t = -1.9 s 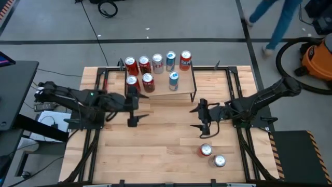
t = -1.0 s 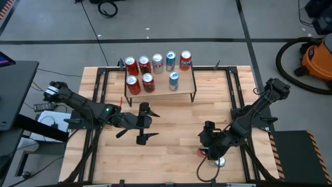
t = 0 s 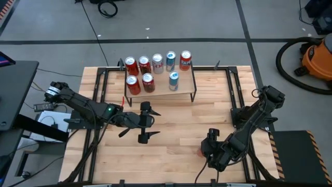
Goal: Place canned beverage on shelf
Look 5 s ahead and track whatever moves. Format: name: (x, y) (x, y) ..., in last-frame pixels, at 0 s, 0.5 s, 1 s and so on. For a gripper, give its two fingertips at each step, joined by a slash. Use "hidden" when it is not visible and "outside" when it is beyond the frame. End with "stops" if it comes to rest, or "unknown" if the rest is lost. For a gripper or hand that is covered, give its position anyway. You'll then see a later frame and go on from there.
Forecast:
orange Fanta can: (204, 151) (204, 143) (203, 136) (194, 112) (189, 93) (187, 83) (186, 77) stops
robot's left gripper: (161, 115)/(160, 131) (161, 115)/(160, 131) (161, 113)/(161, 130) (161, 112)/(162, 129) (161, 111)/(162, 127) (161, 109)/(163, 125) (161, 109)/(163, 125) (161, 109)/(163, 125) (161, 109)/(163, 125) (161, 109)/(163, 124) (162, 104)/(164, 119)
robot's right gripper: (203, 155)/(204, 141) (204, 154)/(205, 142) (202, 142)/(202, 130) (195, 117)/(196, 105) (189, 97)/(190, 86) (186, 86)/(187, 75) (185, 81)/(187, 70) (186, 79)/(188, 67) (185, 89)/(186, 76) (193, 133)/(193, 118) (204, 156)/(210, 144)

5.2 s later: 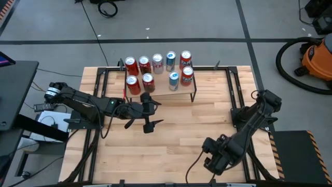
robot's left gripper: (161, 104)/(164, 120) (160, 105)/(162, 120) (160, 105)/(162, 120) (161, 106)/(162, 121) (164, 122)/(162, 137) (165, 130)/(163, 145) (163, 129)/(161, 144) (163, 130)/(161, 145) (164, 135)/(162, 149) stops
robot's right gripper: (208, 160)/(215, 149) (212, 165)/(220, 154) (212, 169)/(220, 158) (214, 167)/(219, 157) (204, 155)/(207, 144) (198, 146)/(200, 135) (194, 145)/(195, 134) (193, 145)/(194, 134) (193, 146)/(194, 134) (196, 143)/(198, 131) (195, 144)/(198, 132)

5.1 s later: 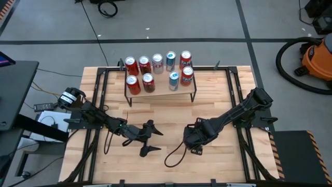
silver soda can: hidden hidden hidden hidden (166, 109) (162, 97) (162, 88) (161, 85) stops
robot's left gripper: (163, 135)/(161, 149) (163, 135)/(161, 149) (156, 131)/(154, 146) (153, 131)/(152, 146) (146, 124)/(146, 139) stops
robot's right gripper: (194, 144)/(196, 132) (192, 144)/(194, 133) (184, 138)/(185, 127) (176, 132)/(176, 121) (168, 114)/(169, 103) (164, 105)/(164, 94) (164, 97)/(164, 86) (164, 95)/(165, 84) (164, 94)/(166, 83) stops

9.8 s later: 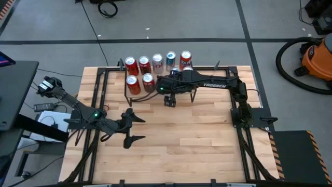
silver soda can: (161, 86) (161, 86) (161, 86) (161, 83) (161, 79) stops
robot's left gripper: (146, 122)/(146, 137) (146, 122)/(146, 137) (146, 122)/(146, 137) (146, 122)/(146, 137) (146, 122)/(146, 137) (143, 124)/(142, 139) (138, 117)/(140, 132) (137, 114)/(140, 129) stops
robot's right gripper: (167, 95)/(169, 83) (166, 105)/(167, 93) (161, 109)/(161, 96) (160, 102)/(161, 90) (160, 96)/(163, 85) (155, 107)/(155, 94) (152, 105)/(152, 93) (151, 101)/(151, 89) (156, 98)/(157, 87) (154, 95)/(156, 83) (152, 96)/(153, 84)

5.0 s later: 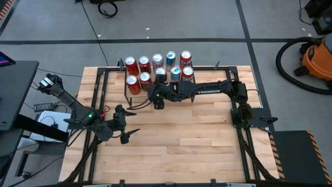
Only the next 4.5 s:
robot's right gripper: (152, 96)/(153, 84) (156, 95)/(156, 83) (147, 89)/(148, 75) (146, 84)/(148, 71) (145, 82)/(146, 69) (145, 84)/(146, 72) (145, 83)/(147, 72) (145, 82)/(147, 73) stops

